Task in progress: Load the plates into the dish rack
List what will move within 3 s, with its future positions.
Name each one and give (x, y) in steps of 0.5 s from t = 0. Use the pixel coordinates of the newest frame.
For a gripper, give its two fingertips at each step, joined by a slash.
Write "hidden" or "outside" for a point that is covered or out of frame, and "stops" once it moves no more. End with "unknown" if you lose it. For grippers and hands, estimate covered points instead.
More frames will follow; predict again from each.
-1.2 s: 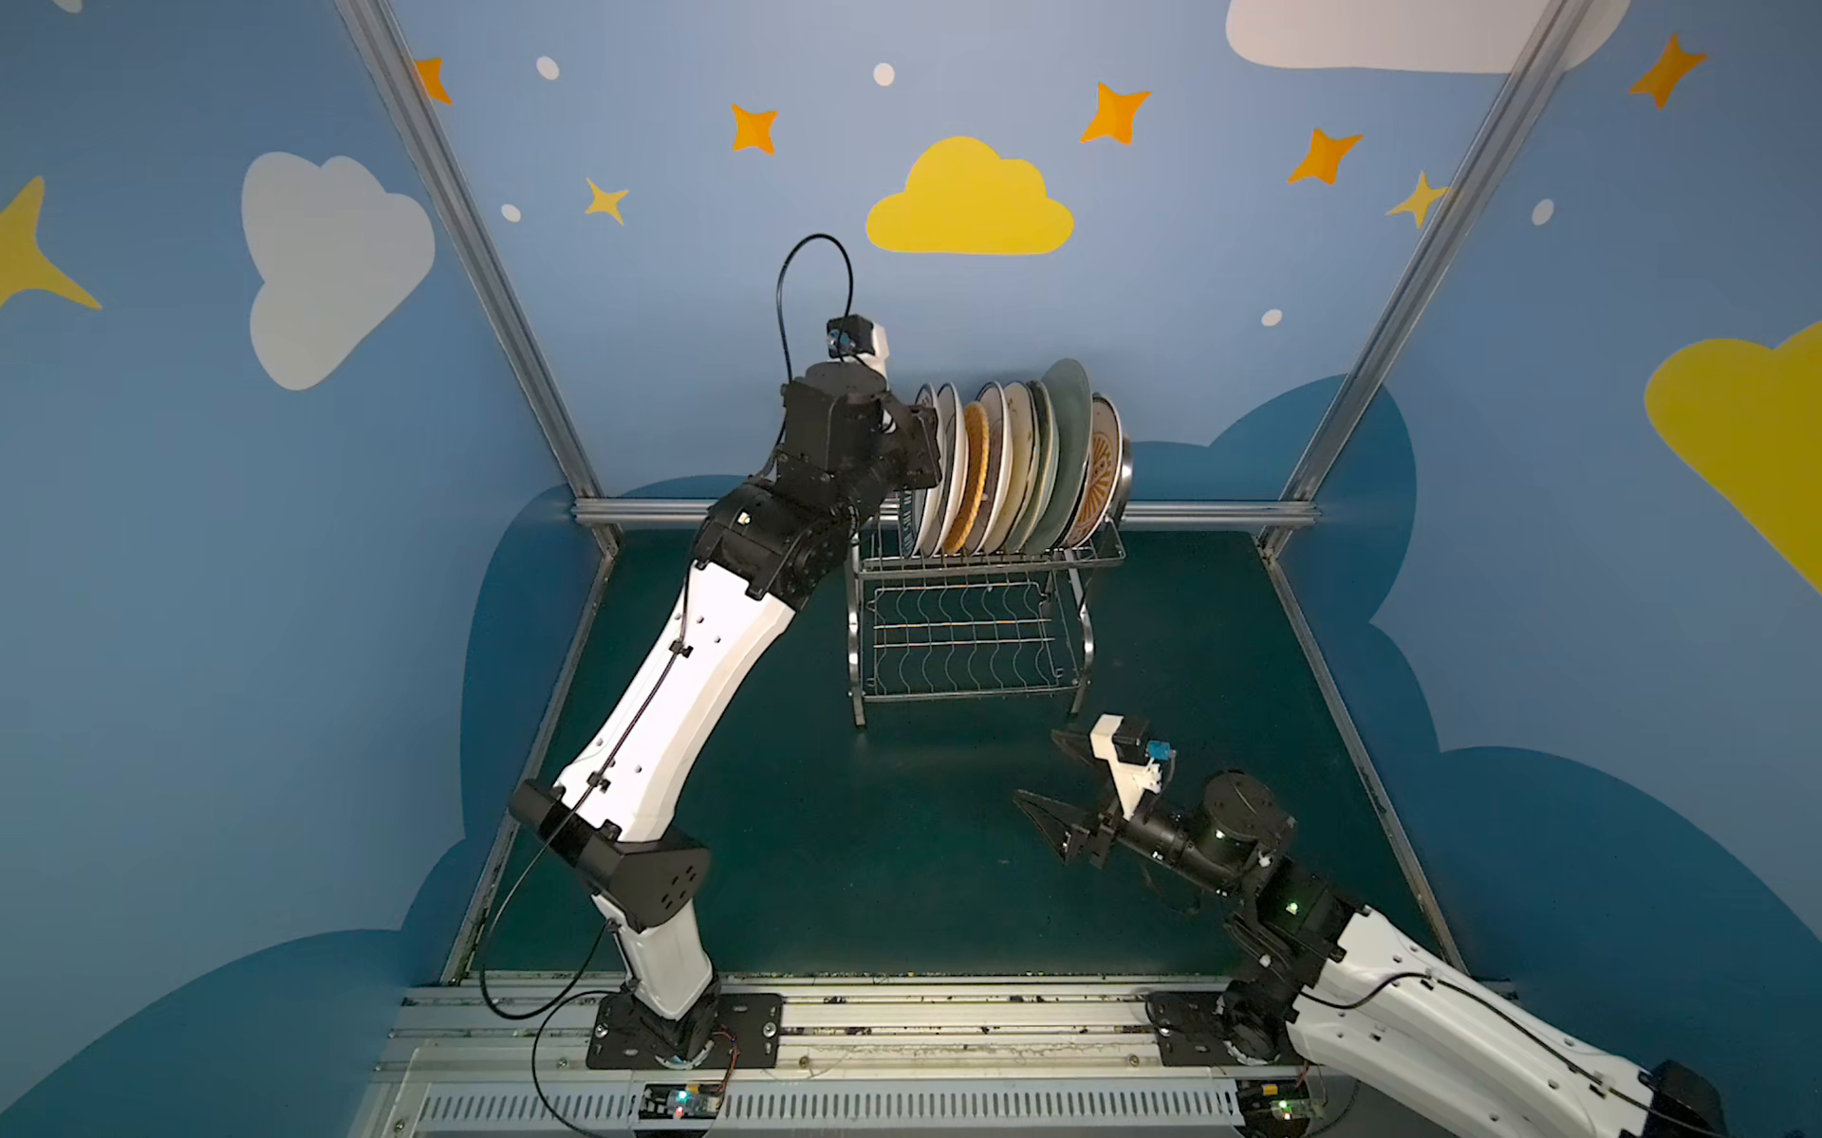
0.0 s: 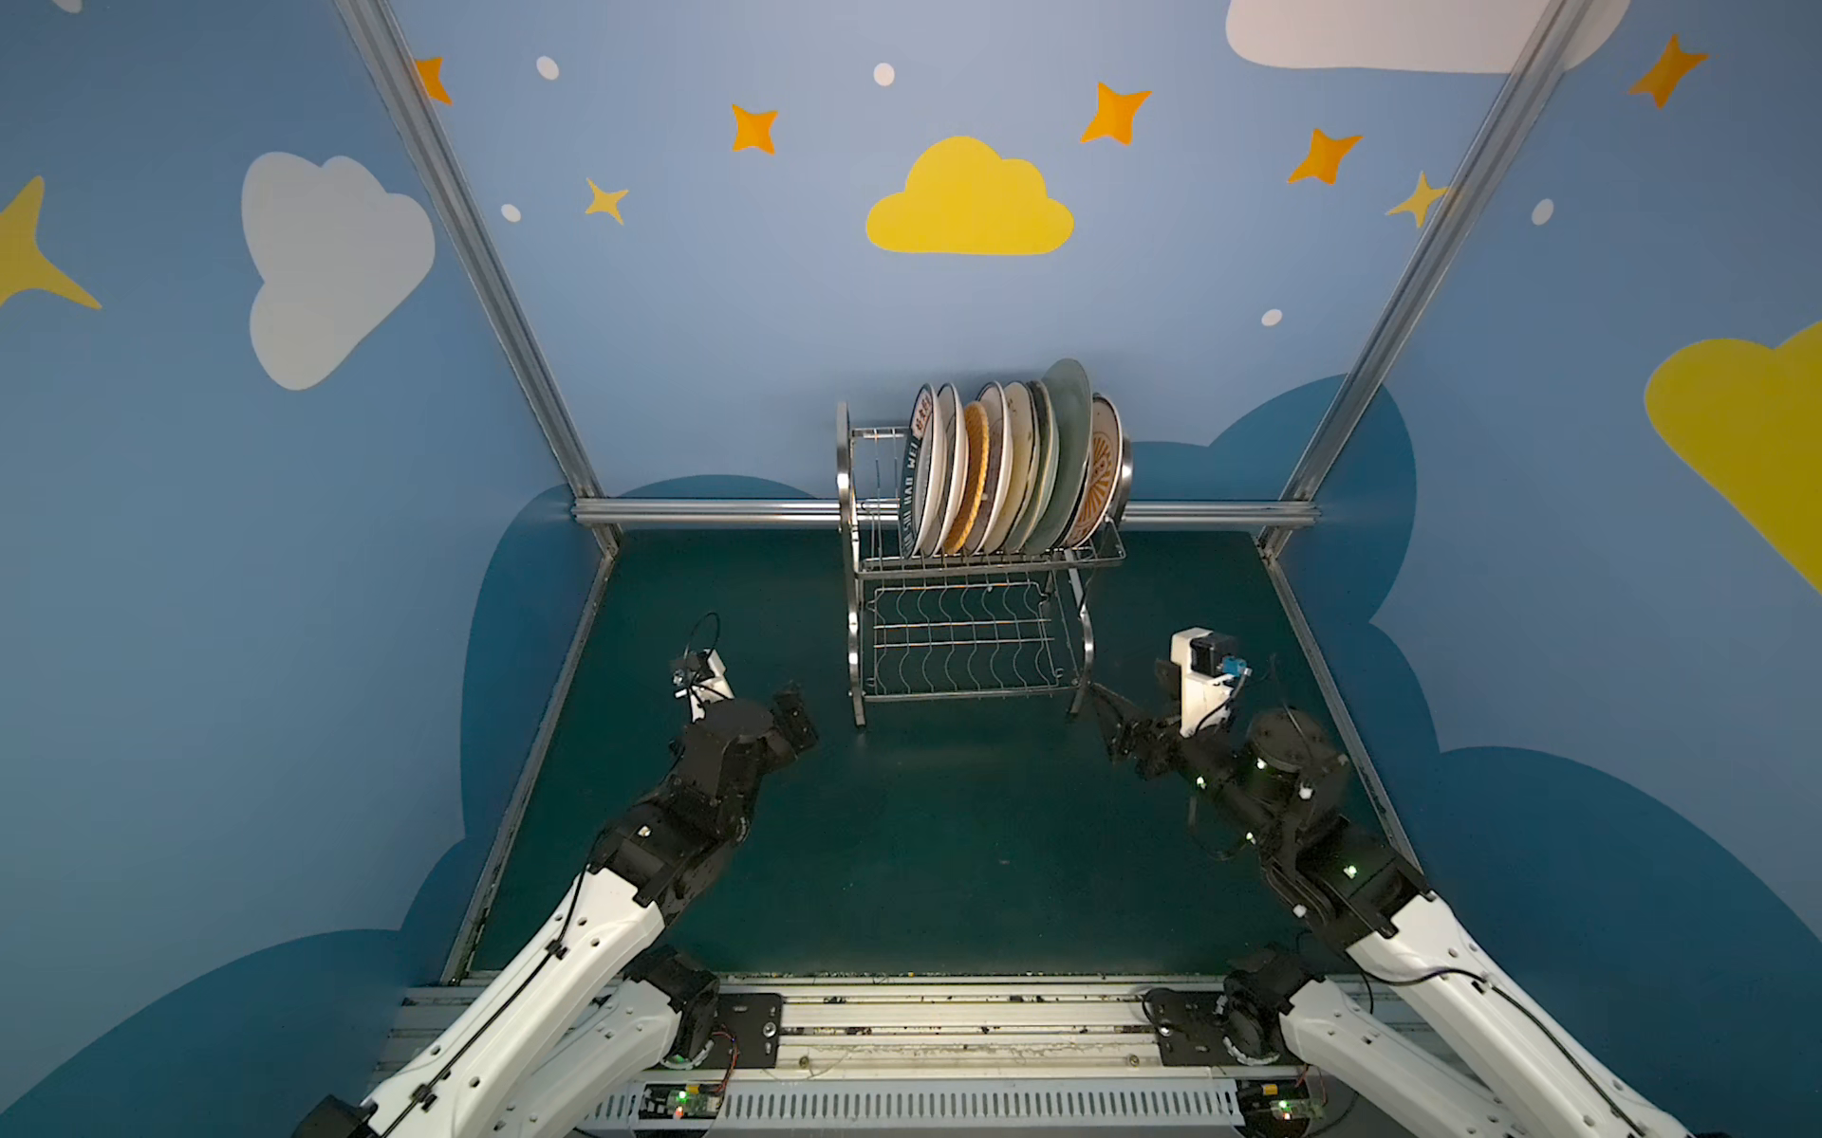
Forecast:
left gripper: (789, 688)/(817, 740) (687, 722)/(769, 717) (627, 740)/(738, 700) (634, 731)/(738, 692) stops
right gripper: (1104, 743)/(1093, 686) (1154, 751)/(1152, 703) (1180, 754)/(1185, 713) (1166, 736)/(1171, 698) (1156, 720)/(1156, 683) stops

